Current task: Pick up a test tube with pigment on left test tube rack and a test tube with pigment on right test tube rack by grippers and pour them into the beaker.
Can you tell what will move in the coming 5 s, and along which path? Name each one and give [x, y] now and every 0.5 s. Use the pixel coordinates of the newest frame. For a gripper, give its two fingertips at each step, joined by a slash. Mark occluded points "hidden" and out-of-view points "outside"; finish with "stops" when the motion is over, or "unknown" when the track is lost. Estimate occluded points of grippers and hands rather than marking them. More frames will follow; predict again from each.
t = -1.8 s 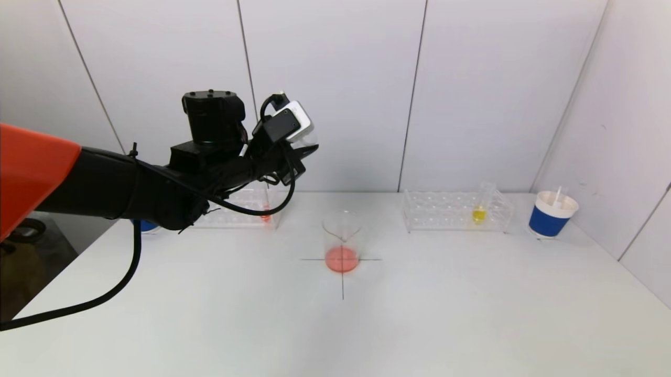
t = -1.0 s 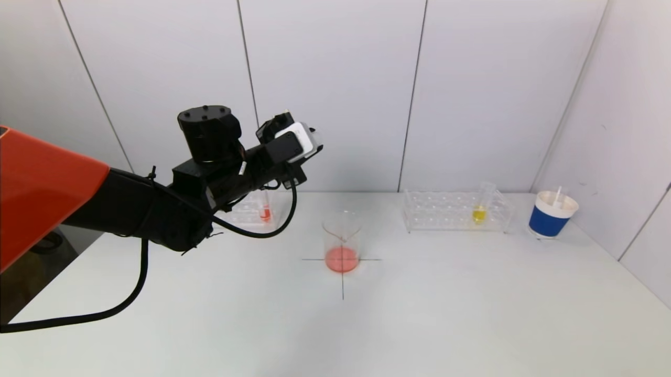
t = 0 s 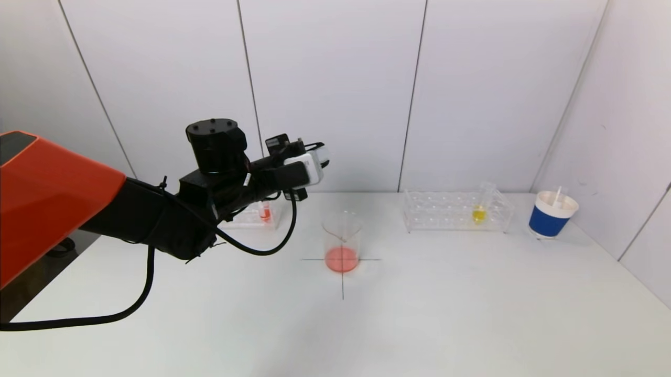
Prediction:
test tube with blue pigment: [305, 161] [306, 169] [310, 185] [312, 193] [314, 196] [315, 196] [317, 195] [318, 193] stops
robot's left gripper: [321, 142]/[325, 153] [323, 151]/[327, 162] [326, 171]/[329, 182] [328, 180]/[330, 190] [329, 183]/[331, 193] [330, 185]/[332, 196] [333, 188]/[335, 198] [334, 188]/[335, 198] stops

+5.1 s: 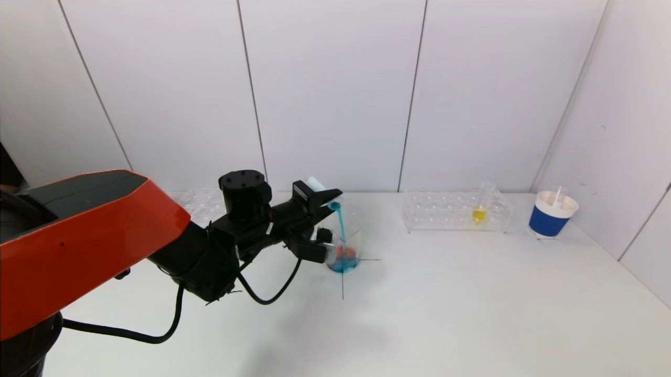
test tube with blue pigment: [323, 194] [323, 194] [322, 193] [321, 193] [320, 195] [319, 194] [318, 192] [318, 194] [317, 194] [314, 188] [299, 180]
robot's left gripper: [339, 189]/[338, 198] [338, 190]/[337, 199] [337, 190]/[335, 199] [337, 191]/[334, 199] [336, 194]/[334, 202] [336, 194]/[333, 202] [335, 191]/[331, 198] [333, 196]/[329, 202] [332, 198]/[328, 204] [331, 189]/[327, 196] [318, 172]/[319, 182]

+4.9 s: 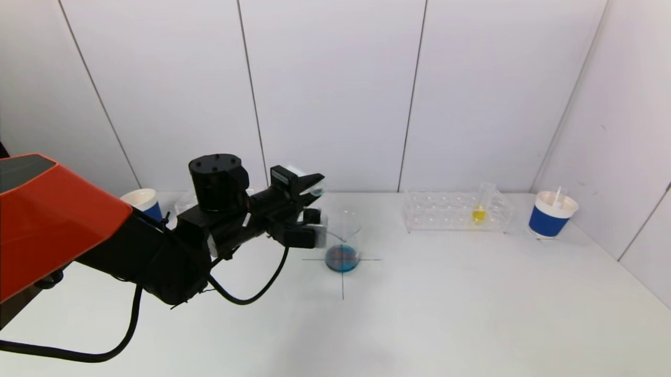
test tube with blue pigment: [301, 181] [287, 174] hidden hidden hidden hidden [129, 138] [118, 153] [120, 166] [127, 179] [134, 191]
robot's left gripper: [320, 174]/[320, 185] [304, 154]/[308, 165] [279, 133]/[287, 142] [245, 111]/[256, 117] [211, 103]/[224, 107] [169, 99]/[182, 101] [116, 107]/[130, 108] [109, 129]/[122, 128] [109, 141]/[120, 140] [119, 154]/[130, 153] [127, 169]/[137, 167]

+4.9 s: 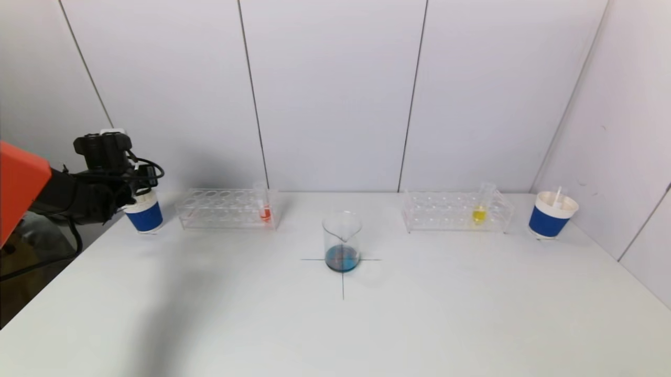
test tube with blue pigment: [134, 191] [136, 195] [138, 198] [138, 198] [138, 200] stops
robot's left gripper: [126, 168]/[136, 166] [128, 174]/[138, 173] [127, 176]/[138, 174] [127, 175]/[137, 173] [123, 175]/[141, 172] [108, 178]/[153, 170] [107, 178]/[152, 170] [102, 169]/[149, 161] [80, 141]/[136, 134] [24, 132]/[99, 124] outside/[13, 197]

